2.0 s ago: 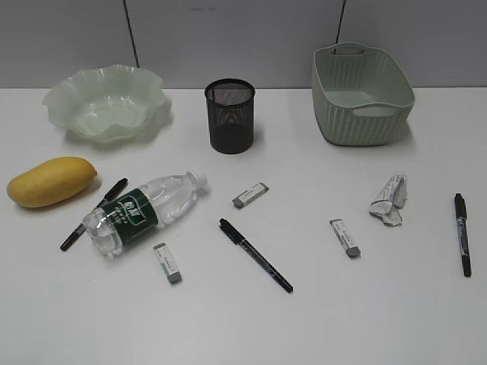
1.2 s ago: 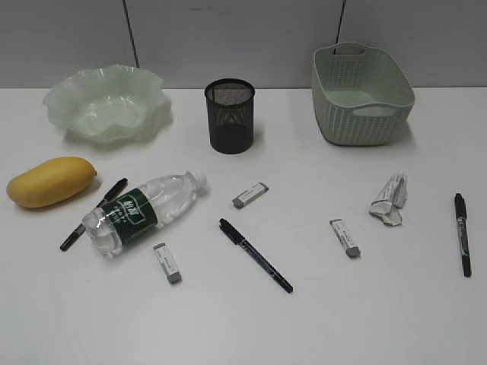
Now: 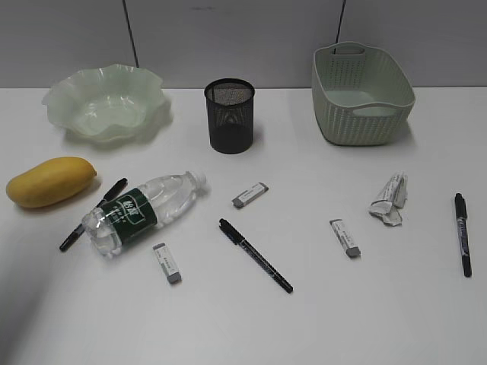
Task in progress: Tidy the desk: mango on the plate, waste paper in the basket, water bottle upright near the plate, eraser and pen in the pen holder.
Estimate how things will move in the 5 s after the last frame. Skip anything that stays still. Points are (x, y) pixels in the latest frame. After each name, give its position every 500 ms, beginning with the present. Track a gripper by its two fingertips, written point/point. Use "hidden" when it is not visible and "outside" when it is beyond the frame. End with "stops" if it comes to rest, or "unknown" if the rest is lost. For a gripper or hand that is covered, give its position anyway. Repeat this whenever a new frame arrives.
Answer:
yellow mango: (52, 182) (52, 182) (52, 182) (55, 176) (55, 168) (47, 96) (87, 67) (102, 100) (94, 106) stops
robot's left gripper: outside outside/(12, 188) (4, 164)/(24, 189) (21, 174)/(40, 199) (26, 173)/(44, 195) (5, 105)/(30, 126) (62, 73)/(89, 84) (76, 94)/(104, 103) (79, 59)/(108, 68) (41, 86)/(77, 83) outside/(10, 100)

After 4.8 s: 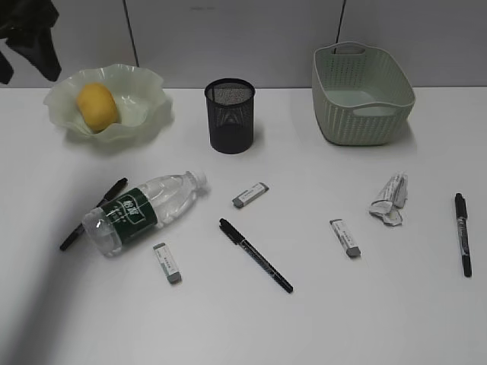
crumpled white paper: (390, 200) (390, 200) (390, 200) (390, 200) (390, 200) (390, 200) (390, 200) (390, 200) (396, 199) (408, 146) (405, 42)
robot's left gripper: (6, 76)/(48, 74) outside outside stops
robot's right gripper: outside outside outside outside outside outside (434, 145)/(467, 154) (381, 174)/(410, 183) (386, 187)/(403, 192) (398, 179)/(402, 180) (397, 20)/(401, 21)

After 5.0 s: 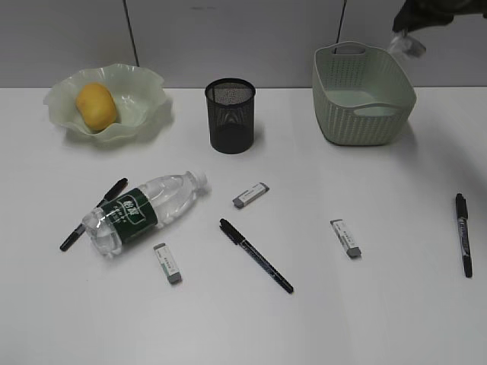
crumpled white paper: (407, 40) (376, 70) (359, 92) (355, 103) stops
robot's right gripper: (398, 31)/(402, 32) (376, 21)/(380, 22) (350, 59)/(383, 66) (381, 46)/(421, 48) (422, 59)/(467, 58) outside outside stops

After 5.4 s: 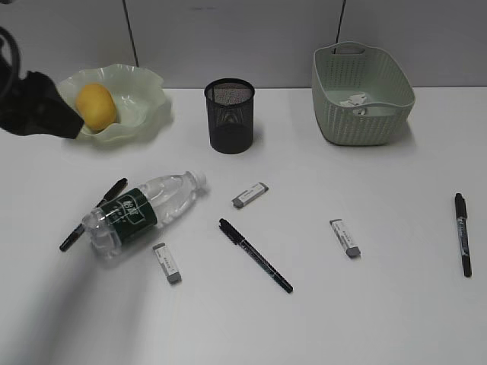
clear water bottle with green label: (143, 212) (143, 212) (143, 212) (143, 213) (133, 187) (112, 132) (91, 77) (46, 79) (8, 86) (24, 92) (42, 124)
robot's left gripper: (31, 110)/(71, 127) (121, 133)/(149, 154) (147, 165)/(170, 189) (147, 188)/(169, 212) (138, 203)/(157, 224) (145, 173)/(166, 191) (99, 79)/(128, 88) (9, 57)/(46, 58) outside/(15, 59) outside/(30, 74) (30, 131)/(63, 126)

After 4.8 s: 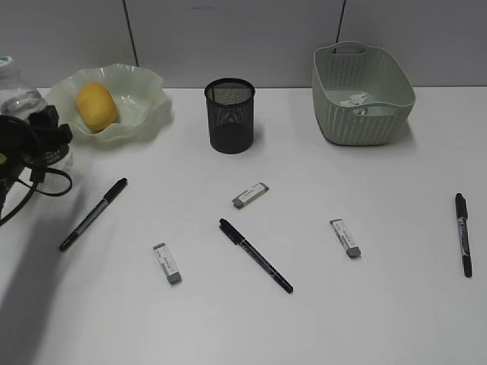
clear water bottle with green label: (35, 118) (49, 127) (55, 127) stops
robot's left gripper: (16, 116)/(51, 110) (37, 126)/(69, 122) (40, 125)/(79, 121) (40, 147)/(82, 144) (12, 136)/(58, 134) outside/(4, 199) outside outside stops

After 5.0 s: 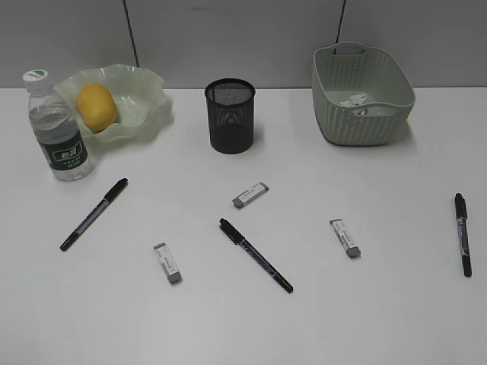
black marker pen: (463, 235) (463, 235) (463, 235) (463, 235) (463, 235) (463, 235) (462, 236) (439, 204) (387, 131) (292, 35) (237, 67)
robot's right gripper: outside outside (462, 192)/outside (451, 195)/(483, 199) (443, 195)/(471, 199) (448, 198)/(476, 201) (450, 207)/(472, 210) (454, 207)/(465, 208) (391, 109)/(400, 110) outside (230, 2)/(239, 1)

